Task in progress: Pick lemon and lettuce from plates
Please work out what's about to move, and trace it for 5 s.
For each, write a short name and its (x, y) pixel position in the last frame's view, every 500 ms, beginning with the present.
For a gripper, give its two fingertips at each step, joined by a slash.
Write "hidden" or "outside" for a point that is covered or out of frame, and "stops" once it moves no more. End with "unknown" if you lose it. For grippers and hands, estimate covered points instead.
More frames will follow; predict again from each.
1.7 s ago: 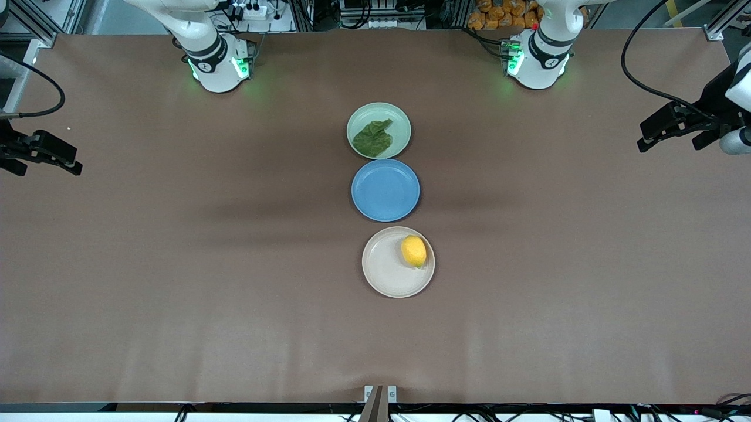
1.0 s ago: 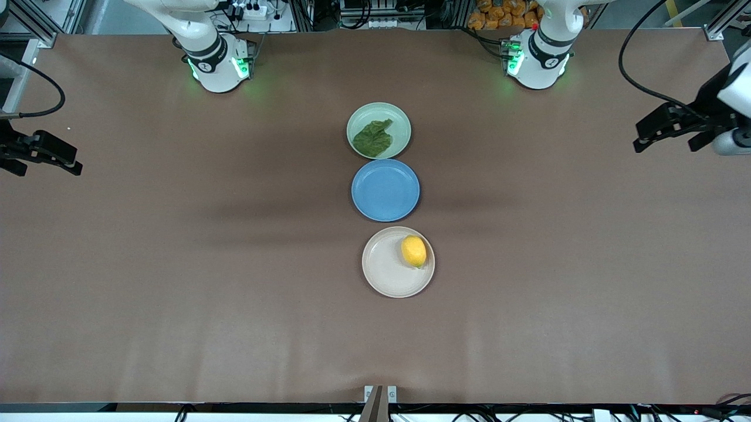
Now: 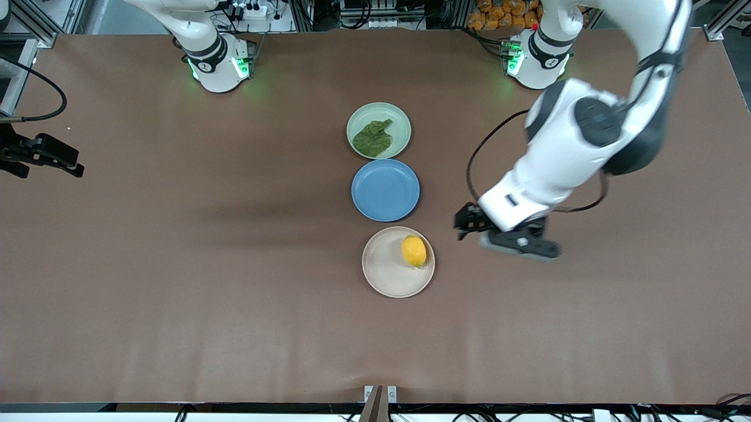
yellow lemon: (413, 251) (413, 251) (413, 251) (413, 251) (413, 251) (413, 251) (413, 251) (412, 252) (451, 265) (509, 272) (548, 270)
robot's left gripper: (463, 236)/(504, 245) (427, 251)/(462, 262) (412, 253)/(445, 258) (398, 250)/(430, 254) (397, 254)/(428, 257) (395, 252)/(425, 255) (398, 254)/(425, 256) (398, 255)/(420, 257) (423, 269)/(448, 269) (529, 281)/(555, 281) (534, 274)/(557, 274)
robot's right gripper: (31, 174)/(81, 173) (36, 178)/(86, 177) (98, 182)/(144, 183) (165, 179)/(207, 183) (230, 164)/(271, 168) (304, 143)/(340, 148) (339, 122)/(373, 123) (356, 113)/(386, 116) (362, 117)/(391, 121) (365, 122)/(393, 126) (367, 122)/(394, 125)

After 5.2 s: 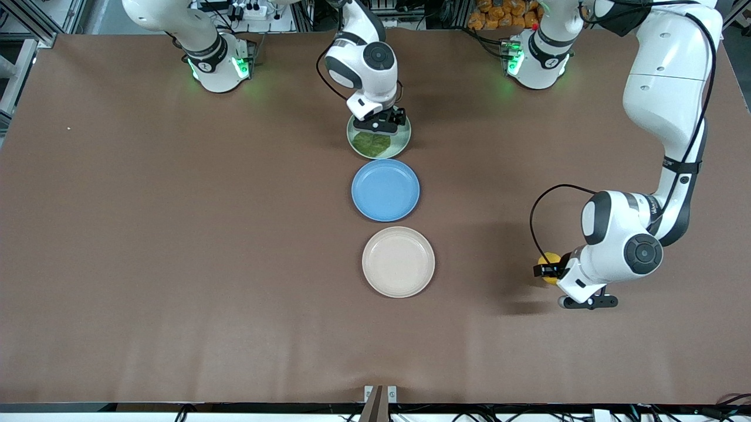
green lettuce leaf: (373, 138) (374, 139) (375, 140) (373, 141) (370, 140) (354, 154) (321, 187) (280, 217) (228, 234) (196, 244) (193, 250)
robot's left gripper: (538, 274)/(561, 273) (541, 273)/(563, 272) (541, 272)/(567, 271) (559, 283)/(592, 282) (601, 278)/(642, 275) (632, 245)/(679, 241) (646, 216)/(696, 211) (649, 180)/(701, 174) (640, 173)/(691, 168) (646, 173)/(696, 168) (639, 178)/(688, 174)
robot's right gripper: (367, 124)/(394, 128) (367, 127)/(392, 131) (376, 129)/(387, 131) (378, 131)/(379, 131) (374, 129)/(376, 129) (361, 140)/(363, 140) (332, 173)/(333, 173) (282, 201)/(284, 201) (227, 219)/(229, 219) (191, 227)/(193, 227) (195, 239)/(197, 239)

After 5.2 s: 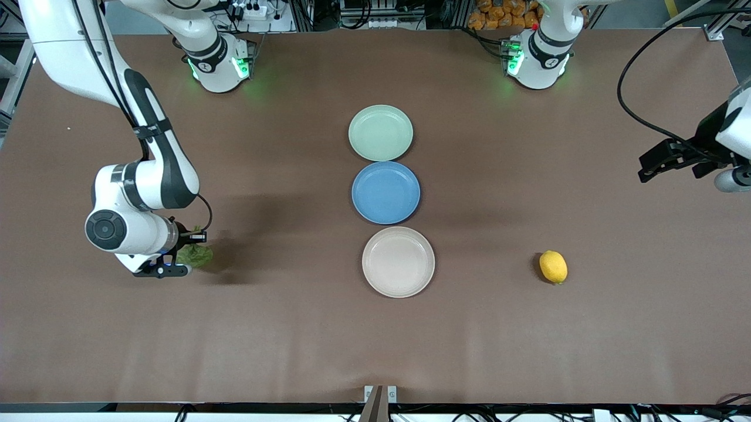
green lettuce leaf: (194, 252) (198, 251) (195, 245) (197, 239) stops
robot's right gripper: (194, 239)/(195, 239) (198, 237)/(199, 237) (194, 231)/(196, 231) (198, 225)/(199, 225) (200, 222)/(201, 222) (194, 222)/(203, 221) (167, 219)/(199, 218) (141, 213)/(177, 213) (108, 215)/(149, 215) (81, 212)/(126, 213) (37, 190)/(90, 193)

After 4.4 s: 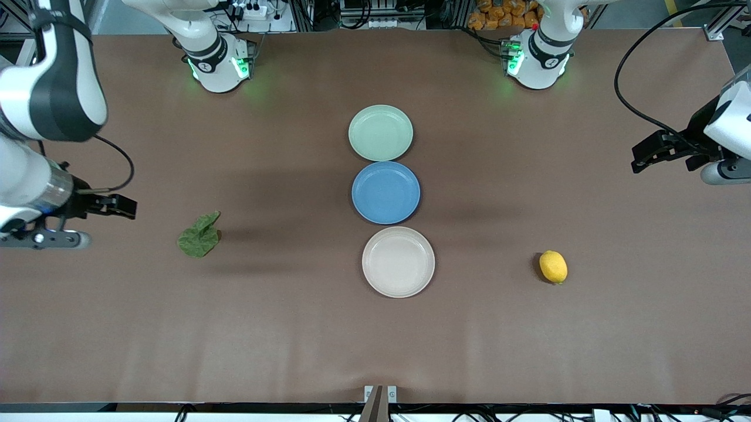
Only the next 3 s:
robot's right gripper: (88, 214)/(132, 215) (44, 194)/(95, 196) (10, 168)/(65, 173) (16, 168)/(67, 172) (22, 173)/(72, 176) stops

